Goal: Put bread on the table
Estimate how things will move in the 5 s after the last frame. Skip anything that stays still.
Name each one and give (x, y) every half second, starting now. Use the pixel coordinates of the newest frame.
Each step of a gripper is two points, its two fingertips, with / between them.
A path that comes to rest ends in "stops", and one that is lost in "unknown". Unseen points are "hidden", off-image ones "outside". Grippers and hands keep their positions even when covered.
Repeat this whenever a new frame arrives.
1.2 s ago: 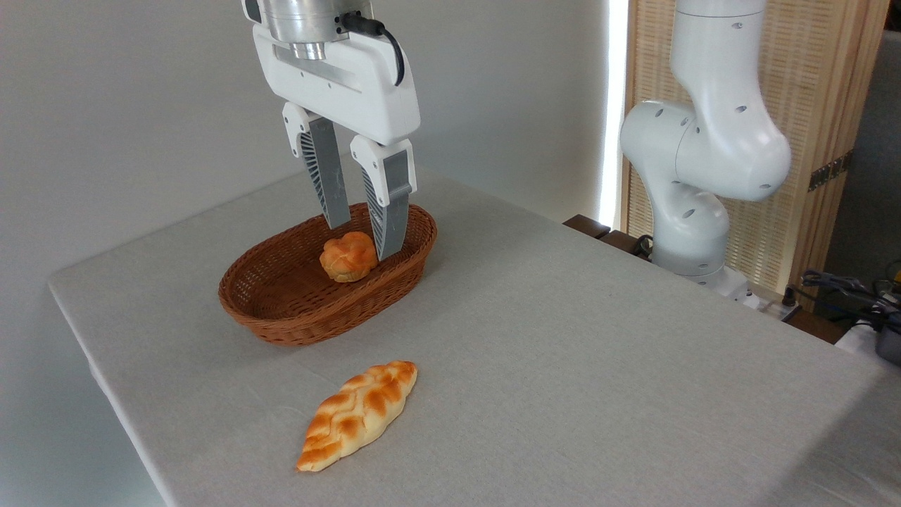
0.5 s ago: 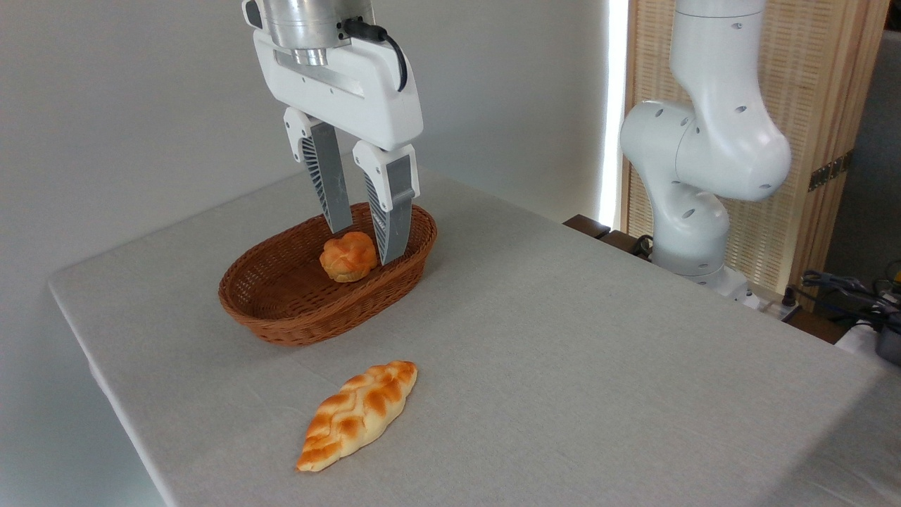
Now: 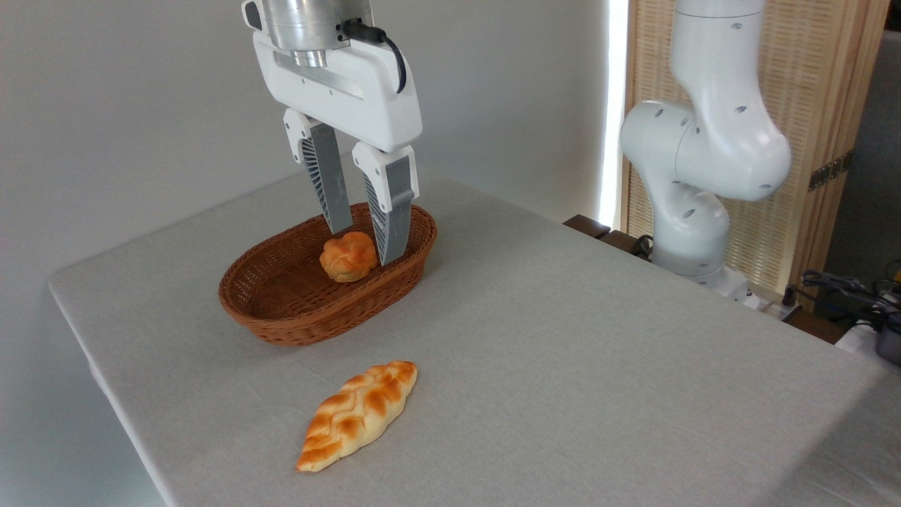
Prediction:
round knotted bread roll: (348, 256) (348, 256) (348, 256) (348, 257) (349, 259) (346, 262) (343, 266) (345, 248) (373, 255) (481, 325) (495, 325)
robot gripper: (342, 230)/(391, 262) (297, 187)/(325, 223) (342, 206)/(348, 235) (348, 238)/(354, 264) (349, 246)/(355, 270) (347, 248)/(351, 265) (344, 249)/(347, 260) (338, 220)/(340, 228) (365, 225)/(367, 232) (460, 286)/(464, 298) (437, 264)/(449, 289)

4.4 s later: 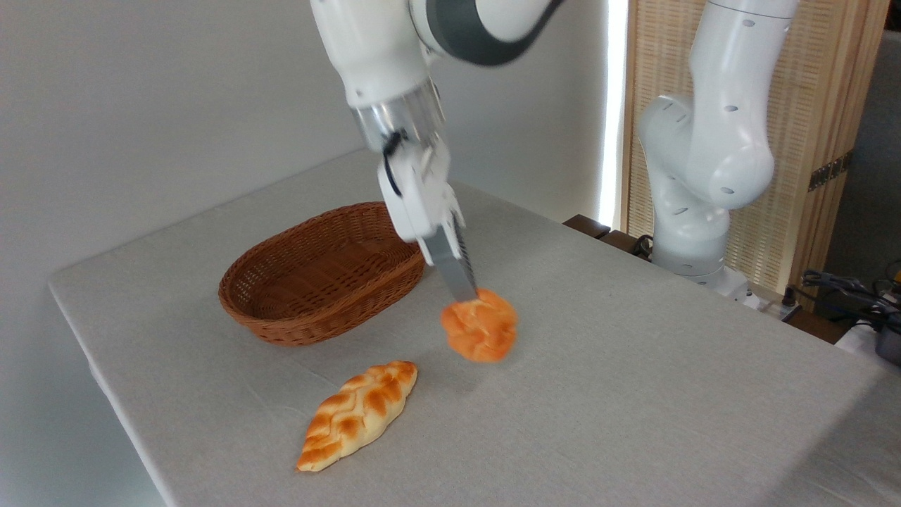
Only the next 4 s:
round knotted bread roll: (479, 325) (492, 325) (506, 325) (517, 325) stops
robot gripper: (465, 290)/(467, 300) (442, 268)/(452, 291) (419, 247)/(437, 282) (384, 225)/(411, 269) (335, 225)/(370, 263) (337, 228)/(375, 262) (339, 206)/(379, 239) (341, 211)/(387, 246) (342, 218)/(387, 252)

